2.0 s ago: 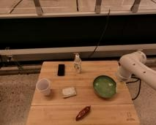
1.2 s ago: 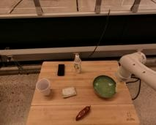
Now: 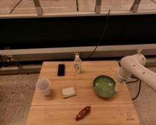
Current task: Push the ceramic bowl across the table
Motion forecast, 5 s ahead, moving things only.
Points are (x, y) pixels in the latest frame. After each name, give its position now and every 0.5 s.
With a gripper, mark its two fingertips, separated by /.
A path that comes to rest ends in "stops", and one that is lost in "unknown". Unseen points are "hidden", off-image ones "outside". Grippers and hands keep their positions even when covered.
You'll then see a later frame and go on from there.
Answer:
robot's right gripper: (116, 89)/(114, 75) (116, 89)/(113, 76) (115, 84)/(114, 80) (111, 82)/(111, 81) (111, 82)/(111, 81) (110, 81)/(110, 80) (110, 81)/(110, 80) (109, 80)/(109, 79) (108, 80)/(107, 79) (107, 81)/(107, 80) (107, 81)/(106, 80)

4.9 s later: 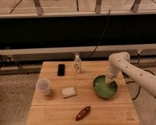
green ceramic bowl: (105, 87) (105, 87) (105, 87) (105, 87) (105, 87) (105, 87) (105, 86) (105, 86) (105, 85) (105, 84) (104, 83)
robot's right gripper: (106, 81)/(106, 80) (106, 81)/(106, 80) (106, 81)/(106, 80) (105, 79)/(105, 78) (104, 79)/(104, 78) (104, 78)/(104, 78) (102, 76)/(102, 76) (102, 77)/(102, 76) (101, 75)/(100, 75) (99, 75)/(99, 74) (96, 76)/(95, 76)

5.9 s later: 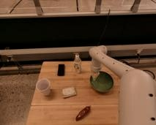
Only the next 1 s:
green ceramic bowl: (102, 82) (102, 82) (98, 81)
robot's right gripper: (93, 77)/(93, 76) (92, 78)/(91, 78) (89, 80)/(88, 79)

